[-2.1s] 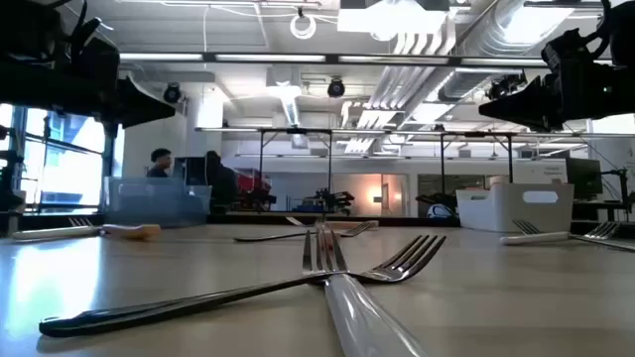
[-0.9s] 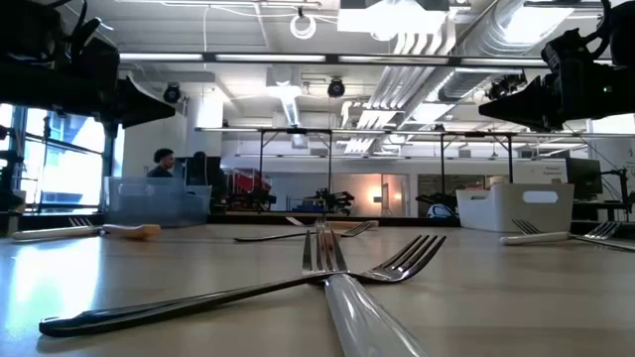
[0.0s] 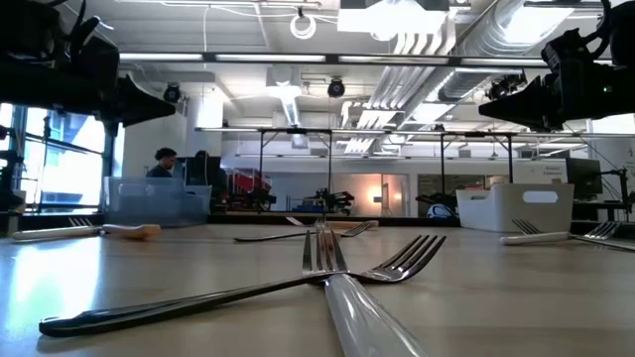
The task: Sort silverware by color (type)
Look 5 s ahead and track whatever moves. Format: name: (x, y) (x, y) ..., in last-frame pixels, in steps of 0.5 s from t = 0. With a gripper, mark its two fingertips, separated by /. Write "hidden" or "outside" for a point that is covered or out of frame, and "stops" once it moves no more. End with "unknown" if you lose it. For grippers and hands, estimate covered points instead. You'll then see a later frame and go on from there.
all-metal silver fork: (304, 235) (304, 235) (304, 235) (304, 235) (304, 235) (304, 235) (304, 235) (304, 235) (304, 235) (304, 235) (297, 210)
robot's left gripper: (174, 110)/(174, 110) (178, 86)/(178, 85) (209, 120)/(209, 120) (262, 140)/(262, 140) (279, 156)/(279, 156) (292, 178)/(296, 173) (301, 211)/(307, 209) (299, 225)/(305, 224) (299, 235)/(305, 236) (300, 237)/(301, 237) (296, 223)/(296, 223)

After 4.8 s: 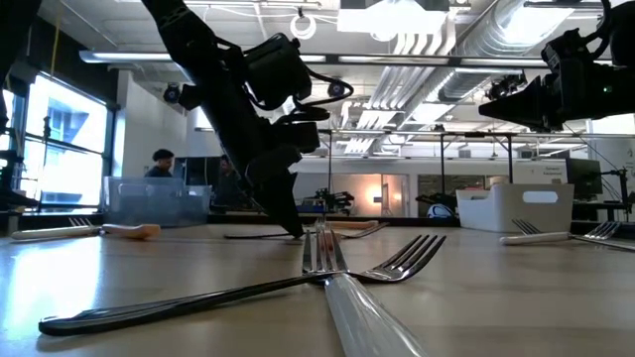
all-metal silver fork: (305, 234) (286, 174) (222, 126) (177, 147) (165, 162) (160, 174) (157, 179) (157, 179) (151, 194) (144, 205) (141, 207)
robot's left gripper: (297, 235)/(298, 235) (291, 175)/(292, 175) (217, 124)/(218, 124) (176, 148)/(177, 148) (164, 162)/(165, 162) (162, 175)/(162, 175) (160, 181)/(161, 181) (158, 181)/(158, 181) (159, 192)/(159, 192) (156, 203)/(156, 203) (150, 207)/(151, 207)

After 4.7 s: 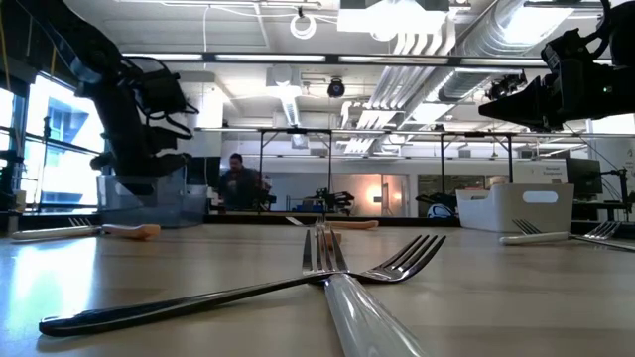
all-metal silver fork: (142, 206) (141, 207) (140, 207) (139, 207) (138, 208) (137, 208) (140, 212) (145, 219) stops
robot's left gripper: (150, 206)/(150, 206) (150, 207)/(151, 207) (147, 201)/(155, 202) (165, 178)/(171, 179) (163, 204)/(163, 204) (172, 194)/(172, 194) (158, 203)/(158, 203) (163, 200)/(163, 200) (176, 174)/(176, 174) (197, 187)/(197, 187) (208, 182)/(208, 182)

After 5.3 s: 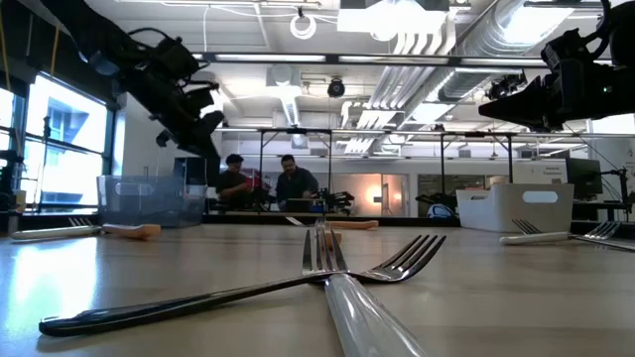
robot's left gripper: (219, 158)/(219, 158) (240, 116)/(240, 116) (235, 122)/(235, 122) (233, 124)/(233, 124) (236, 111)/(236, 111) (236, 109)/(236, 109) (235, 113)/(235, 113) stops
robot's right gripper: (480, 111)/(480, 111) (481, 111)/(481, 111) (481, 103)/(481, 103) (467, 94)/(467, 94) (420, 102)/(420, 102) (385, 132)/(390, 135) (358, 161)/(367, 164) (335, 191)/(347, 194) (349, 226)/(359, 226) (371, 233)/(377, 233) (389, 233)/(392, 233)

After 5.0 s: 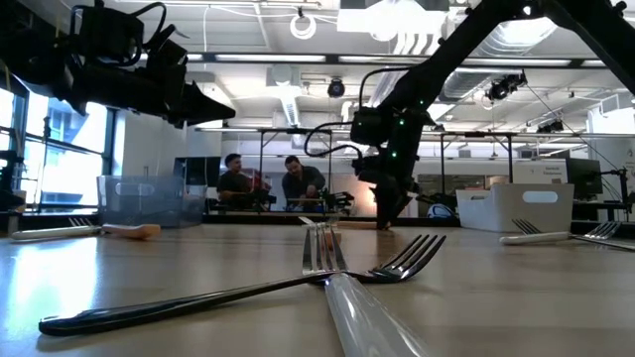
orange-handled fork: (346, 224) (385, 222) (383, 165) (425, 171) (468, 177) (510, 182) (511, 183) (512, 183) hidden hidden hidden
white-handled fork: (322, 225) (340, 226) stops
robot's right gripper: (389, 233)/(392, 233) (427, 221)/(430, 221) (421, 166)/(425, 167) (513, 142)/(520, 142) (545, 181)/(552, 181) (542, 188)/(549, 188) (551, 184)/(558, 183) (541, 185)/(549, 185) (535, 197)/(544, 197) (504, 206)/(513, 207) (492, 200)/(514, 202)

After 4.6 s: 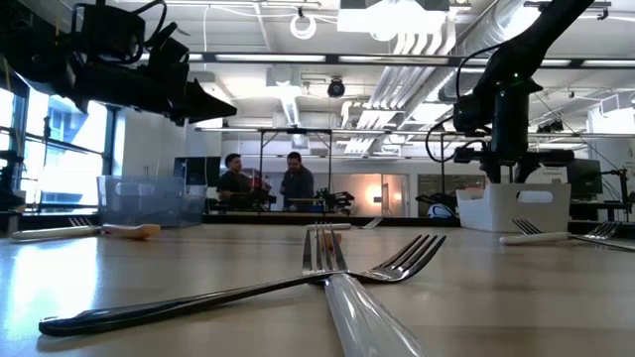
robot's left gripper: (237, 111)/(237, 111) (237, 111)/(237, 111) (236, 114)/(236, 114) (236, 115)/(236, 115) (243, 117)/(243, 117) (242, 126)/(242, 126) (173, 140)/(173, 140) (99, 175)/(98, 175) (233, 148)/(233, 148) (228, 176)/(228, 176) (227, 177)/(227, 177)
robot's right gripper: (501, 206)/(512, 207) (488, 191)/(510, 193) (482, 175)/(483, 175) (464, 122)/(464, 122) (429, 142)/(429, 142) (410, 133)/(410, 133) (407, 130)/(407, 130) (406, 129)/(406, 129) (484, 144)/(484, 144) (535, 187)/(526, 185) (548, 237)/(530, 232)

